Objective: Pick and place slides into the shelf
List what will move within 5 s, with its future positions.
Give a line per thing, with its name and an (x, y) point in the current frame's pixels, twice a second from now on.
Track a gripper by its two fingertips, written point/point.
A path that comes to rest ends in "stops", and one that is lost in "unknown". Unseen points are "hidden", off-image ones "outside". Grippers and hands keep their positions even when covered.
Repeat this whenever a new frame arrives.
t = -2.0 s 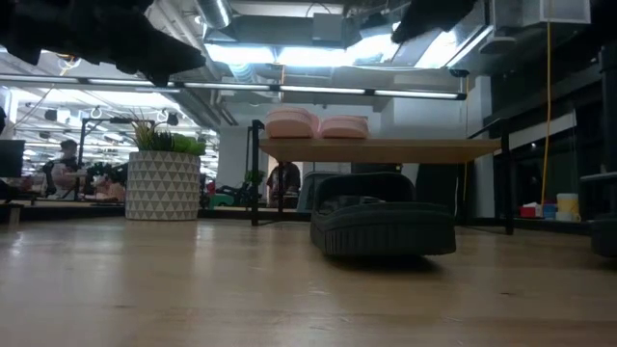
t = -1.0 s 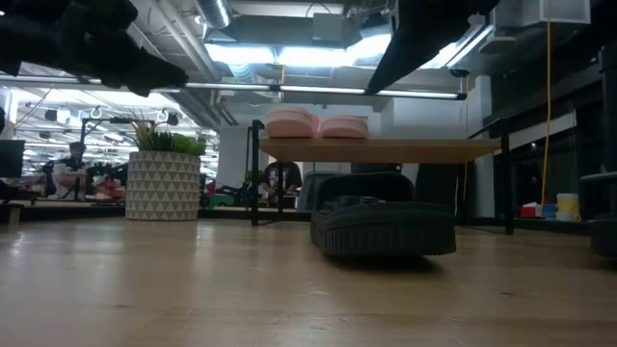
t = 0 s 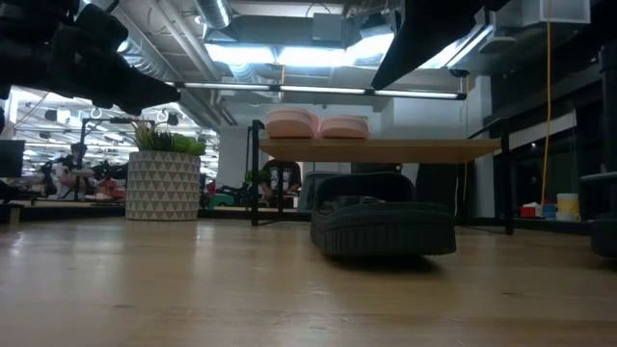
robot's right gripper: (369, 78)/(368, 81) (370, 76)/(368, 83) (375, 72)/(373, 84) (392, 36)/(388, 47) (383, 104)/(380, 103) (364, 121)/(364, 118) (356, 150)/(353, 142) (358, 179)/(357, 169) (351, 179)/(351, 169) (352, 193)/(351, 181) (351, 193)/(351, 181)

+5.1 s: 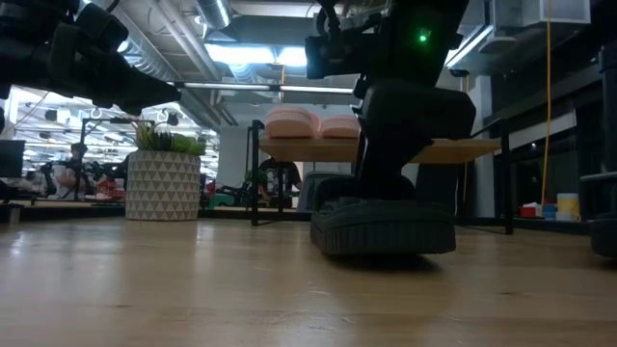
black slide sandal: (380, 218) (380, 218) (380, 217) (370, 194) (364, 135) (361, 77) (363, 40) (362, 21) (392, 37) (423, 46) (423, 59)
robot's right gripper: (352, 193)/(351, 181) (351, 191)/(351, 183) (351, 190)/(351, 183) (351, 177)/(351, 176) (345, 135)/(345, 135) (353, 85)/(353, 85) (360, 43)/(360, 43) (359, 18)/(359, 18) (388, 30)/(389, 30) (421, 34)/(421, 34) (421, 50)/(422, 49)

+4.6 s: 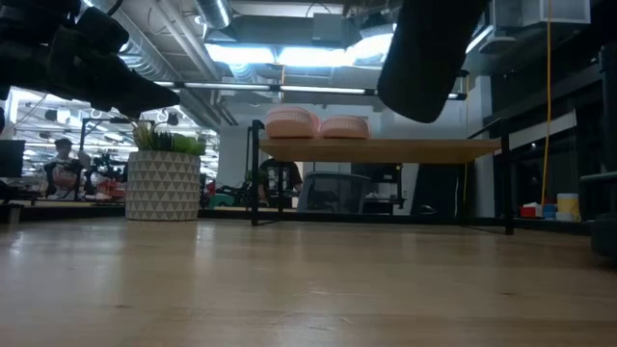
black slide sandal: (429, 47) (422, 62) (415, 77) (410, 93) (406, 107) (402, 113) (400, 117) (397, 121) stops
robot's right gripper: (426, 39)/(427, 39) (420, 52)/(420, 51) (413, 63)/(413, 63) (407, 76)/(407, 75) (402, 92)/(402, 91) (397, 95)/(397, 95) (397, 102)/(397, 102) (394, 108)/(394, 107) (393, 109)/(393, 108) stops

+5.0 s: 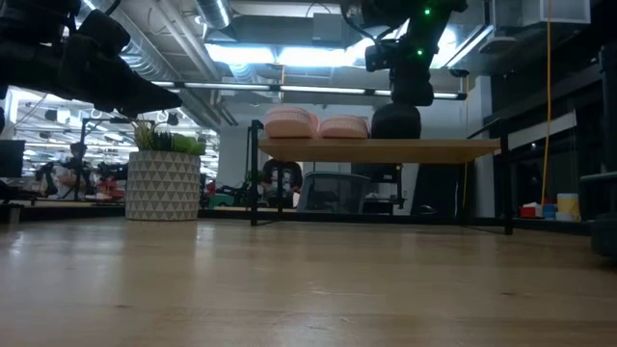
robot's right gripper: (391, 112)/(391, 111) (390, 114)/(391, 110) (389, 117)/(391, 107) (386, 108)/(387, 98) (404, 89)/(405, 86) (421, 98)/(421, 98) (432, 118)/(432, 118) (430, 131)/(430, 131) (423, 136)/(423, 136) (415, 146)/(415, 146) (412, 145)/(412, 145)

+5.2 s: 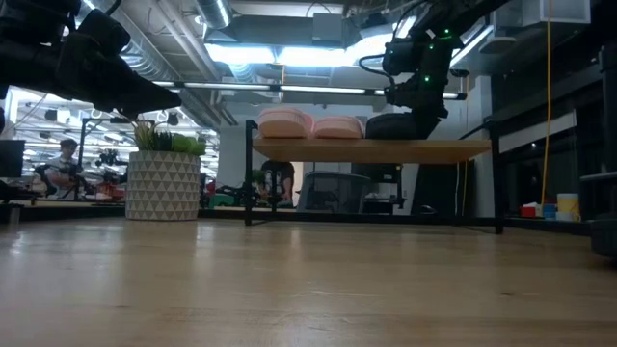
robot's right gripper: (412, 145)/(412, 145) (417, 144)/(417, 144) (418, 104)/(418, 104) (436, 51)/(436, 51) (443, 31)/(443, 31) (454, 20)/(454, 20) (495, 40)/(495, 40) (594, 18)/(594, 18) outside outside outside

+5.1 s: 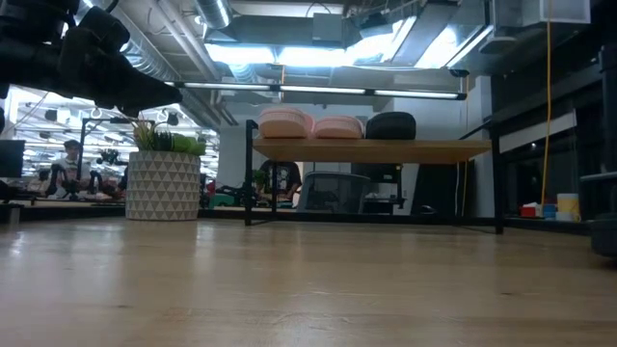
black slide sandal: (611, 233) (611, 233) (611, 233) (611, 233) (611, 233) (611, 233) (611, 231) (611, 230) (613, 227) (602, 190) (594, 166)

